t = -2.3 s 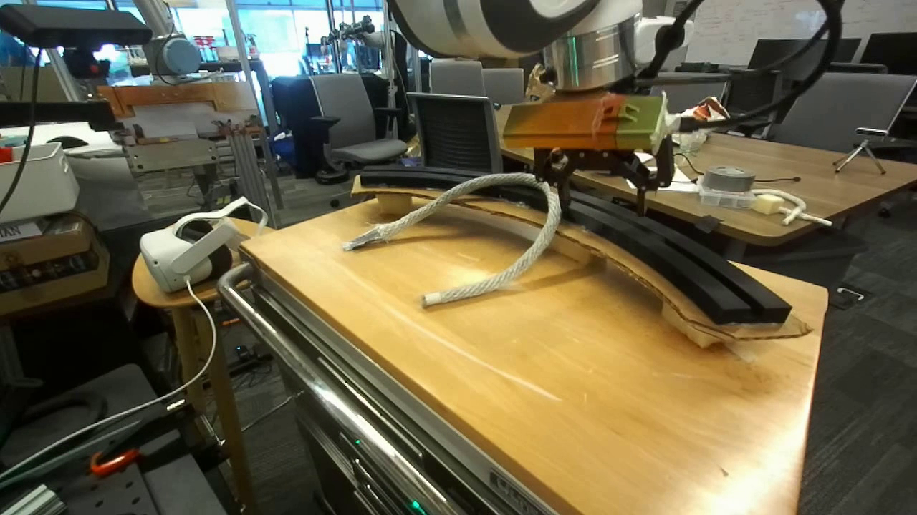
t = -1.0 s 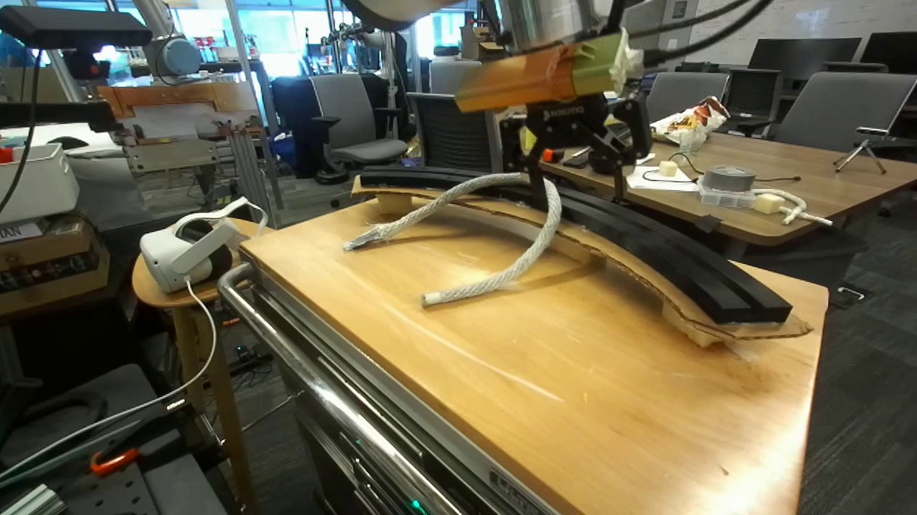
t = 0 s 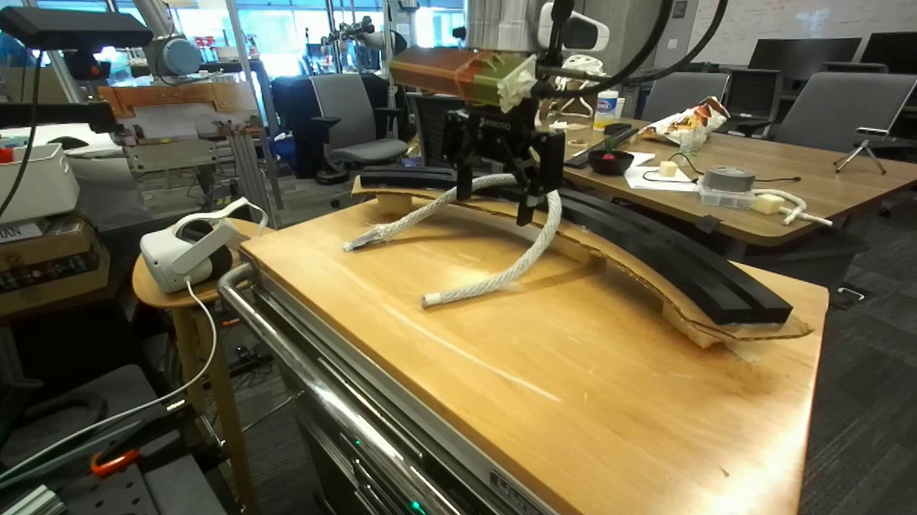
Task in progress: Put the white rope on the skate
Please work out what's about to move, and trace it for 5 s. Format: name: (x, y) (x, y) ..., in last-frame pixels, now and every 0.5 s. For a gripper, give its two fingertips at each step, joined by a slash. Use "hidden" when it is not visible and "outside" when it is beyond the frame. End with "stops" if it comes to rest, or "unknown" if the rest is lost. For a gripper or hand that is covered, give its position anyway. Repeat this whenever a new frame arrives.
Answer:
white rope: (470, 233) (470, 233) (470, 233) (472, 229) (479, 217) (485, 206) (491, 198) (499, 201) (509, 203) (513, 205) (520, 209)
gripper: (522, 226)/(465, 204) (491, 287)/(442, 259) (476, 302)/(442, 278) (468, 302)/(459, 295) (502, 280)/(496, 278) (575, 206)/(567, 208) (631, 155)/(620, 159) (643, 182)/(631, 184) (675, 189)/(664, 192) (688, 197)/(677, 200) (685, 231)/(675, 233)

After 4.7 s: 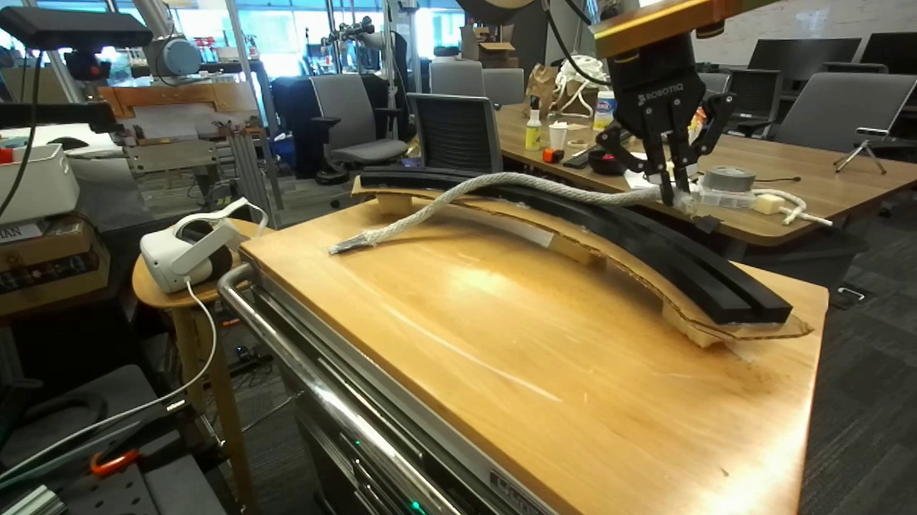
white rope: (512, 206) (524, 210) (533, 213) (532, 213) (535, 218) stops
gripper: (685, 204)/(674, 206) (693, 241)/(682, 243) (710, 246)/(700, 248) (698, 254)/(686, 255) (730, 235)/(681, 242) (755, 196)/(663, 212) (769, 164)/(674, 185) (716, 155)/(641, 172) (709, 157)/(643, 184) (694, 158)/(644, 192) (590, 119)/(561, 157)

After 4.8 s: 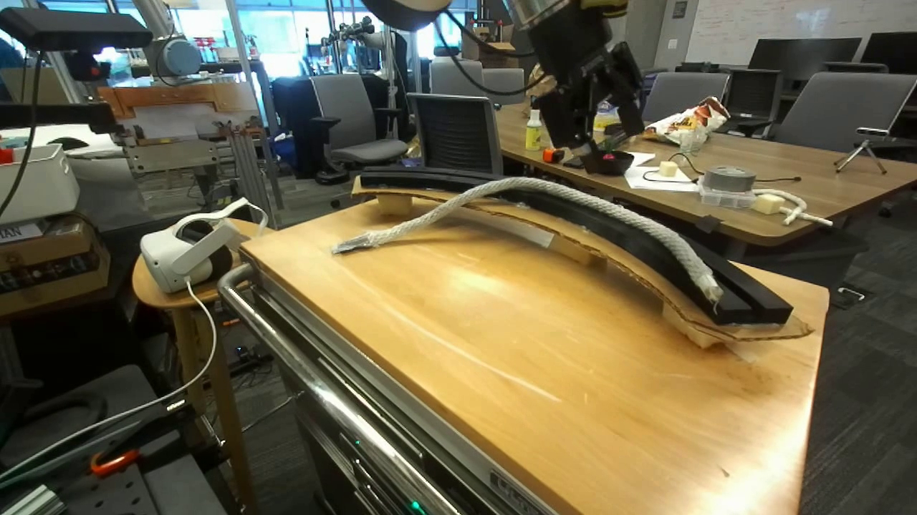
gripper: (634, 135)/(599, 171) (522, 107)/(499, 152) (507, 117)/(483, 164) (450, 174)/(431, 206) (416, 159)/(408, 183) (382, 180)/(381, 208) (374, 200)/(380, 227) (370, 216)/(381, 240) (368, 228)/(379, 246) (378, 245)/(382, 250) (385, 241)/(386, 244)

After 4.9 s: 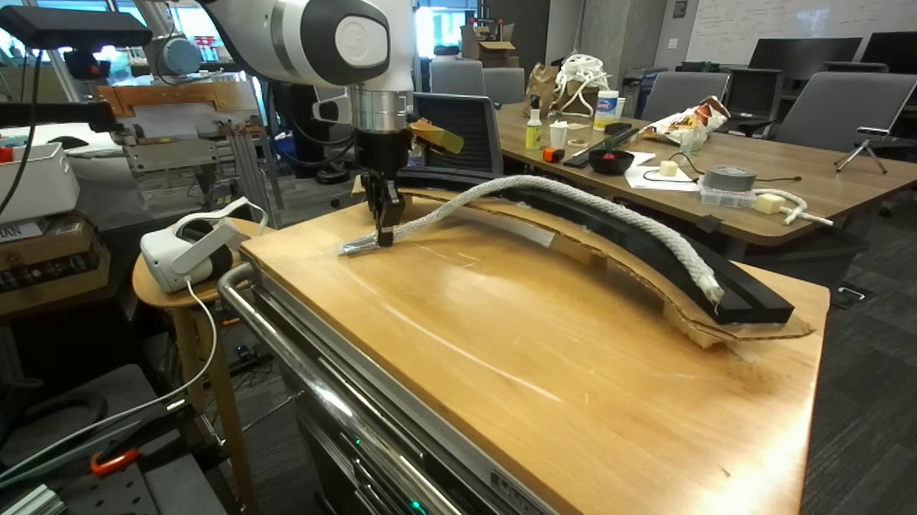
white rope: (543, 222) (550, 221) (557, 219) (562, 217) (564, 215) (560, 208) stops
gripper: (383, 244)/(385, 246) (395, 221)/(396, 223) (388, 196)/(388, 199) (390, 178)/(390, 181) (397, 176)/(397, 179) (396, 160)/(397, 163) (402, 160)/(403, 162) (406, 169)/(407, 171) (402, 168)/(403, 171) stops

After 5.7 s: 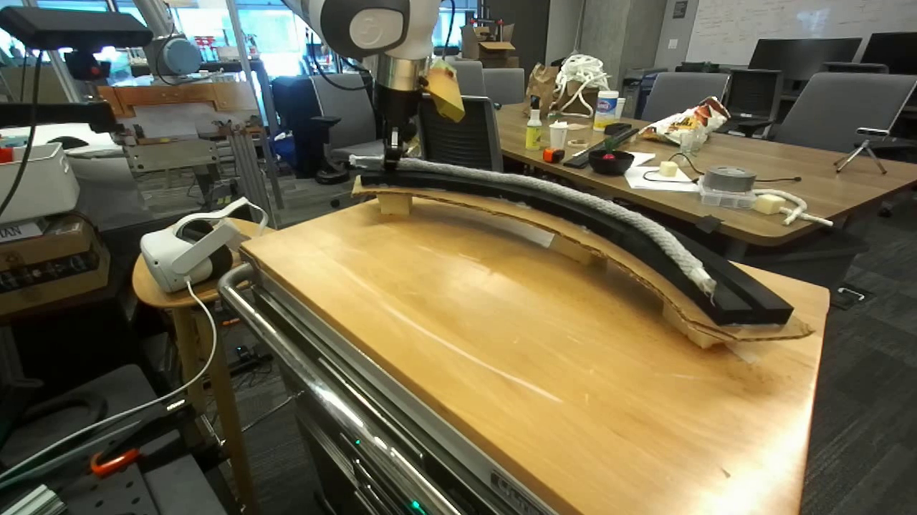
gripper: (389, 167)/(389, 170) (390, 162)/(390, 173) (396, 148)/(396, 174) (421, 160)/(427, 177) (432, 163)/(434, 167) (435, 153)/(436, 153) (422, 152)/(426, 160) (421, 153)/(424, 165) (423, 169)/(423, 174) stops

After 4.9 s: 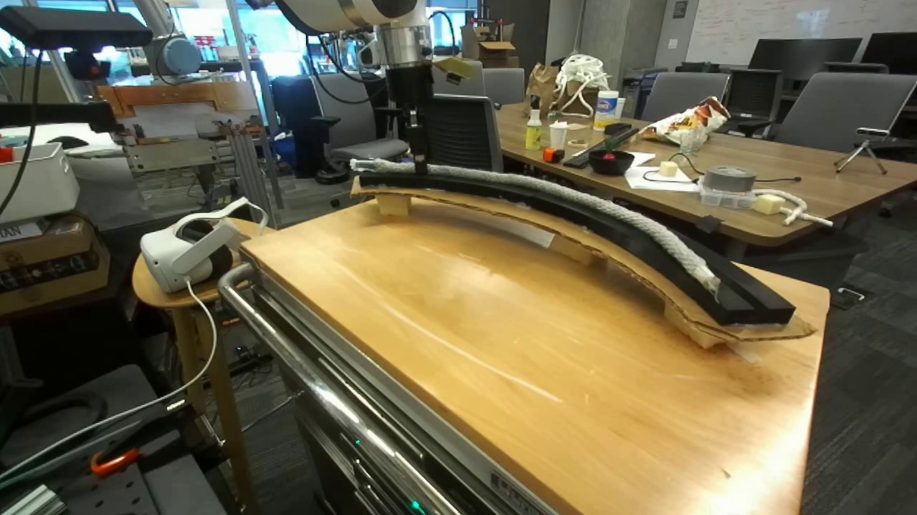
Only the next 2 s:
gripper: (423, 172)/(423, 174) (436, 151)/(436, 160) (460, 101)/(453, 107) stops

